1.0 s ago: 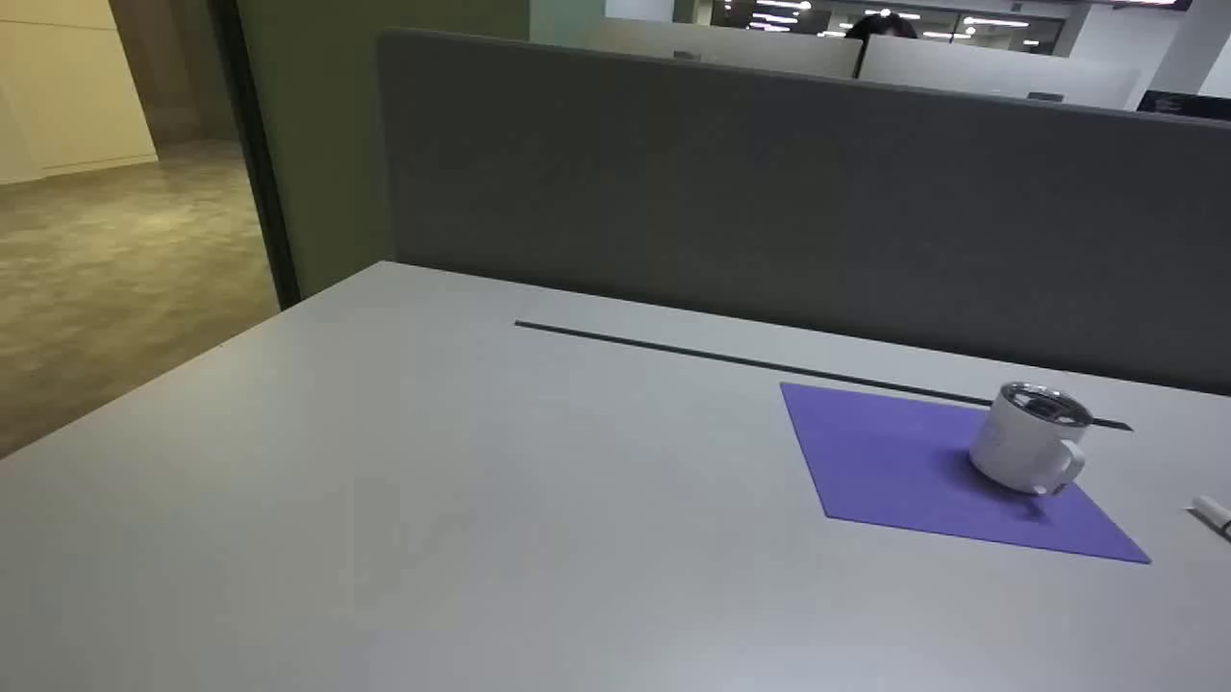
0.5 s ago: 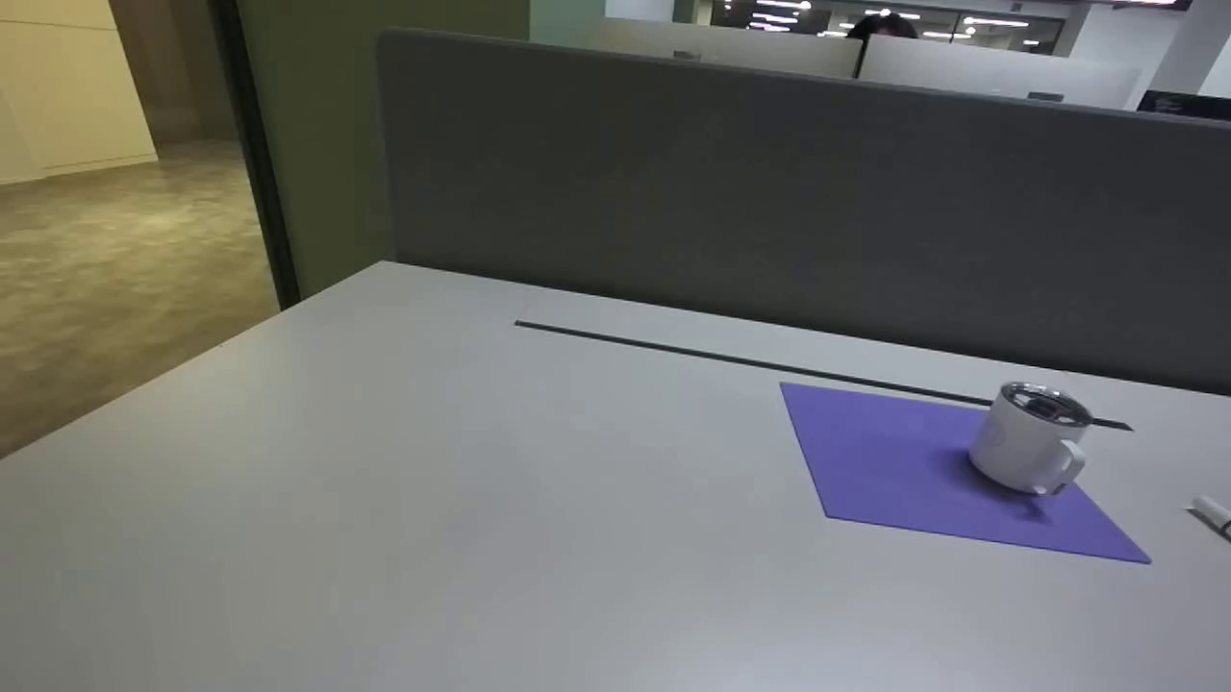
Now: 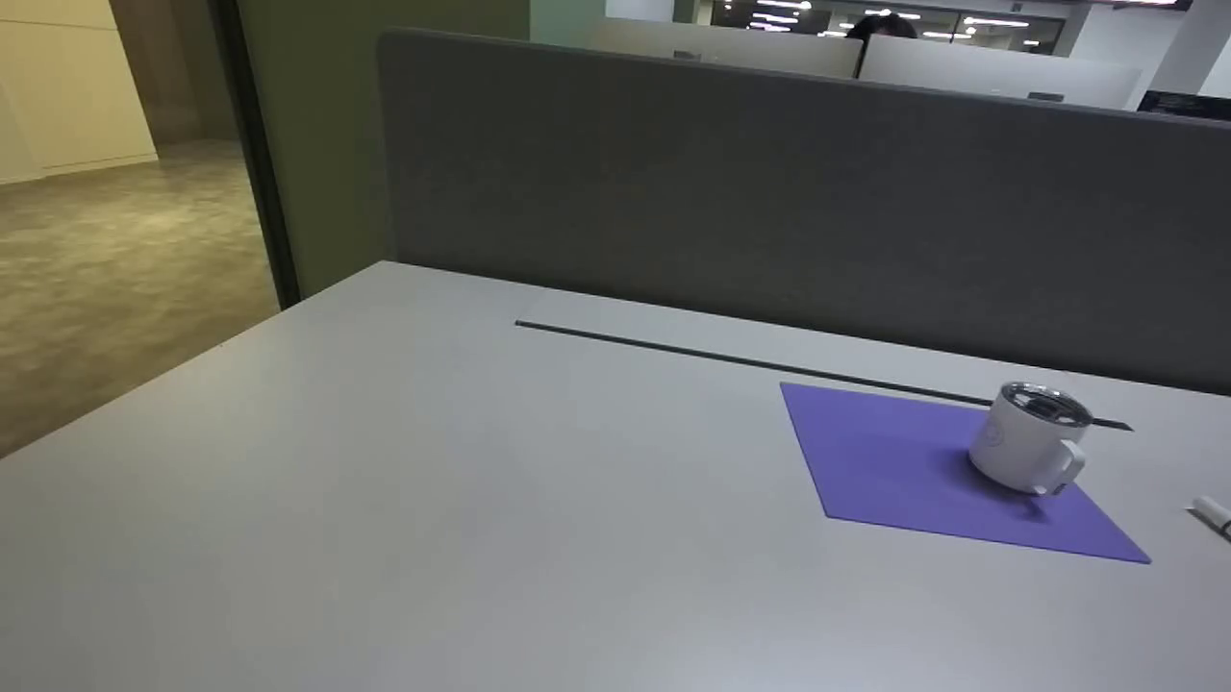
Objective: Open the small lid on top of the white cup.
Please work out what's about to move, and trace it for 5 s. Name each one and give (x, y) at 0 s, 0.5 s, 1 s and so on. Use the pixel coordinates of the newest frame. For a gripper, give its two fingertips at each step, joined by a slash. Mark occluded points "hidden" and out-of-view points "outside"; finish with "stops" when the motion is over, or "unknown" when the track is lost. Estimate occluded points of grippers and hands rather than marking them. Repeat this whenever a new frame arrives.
black robot gripper: outside outside outside outside outside outside (1158, 297)/(1166, 297) (1111, 355)/(1118, 356) (1086, 389)/(1094, 390) (1068, 391)/(1076, 393) (1060, 393)/(1067, 395)

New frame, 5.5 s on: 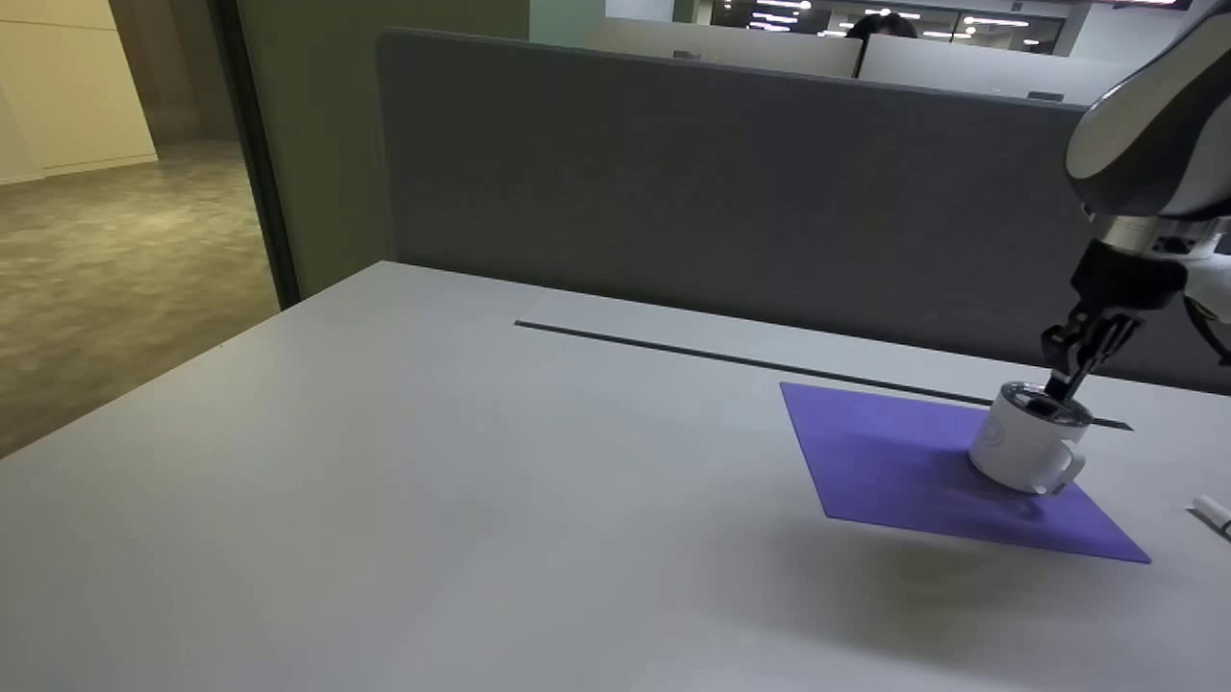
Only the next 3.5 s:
black robot gripper: (1052, 396)/(1060, 398) (1059, 404)/(1067, 406) (1047, 411)/(1054, 411) (1035, 406)/(1043, 408) (1035, 406)/(1043, 408) (1036, 408)/(1044, 410) (1046, 401)/(1054, 403) (1062, 371)/(1069, 373)

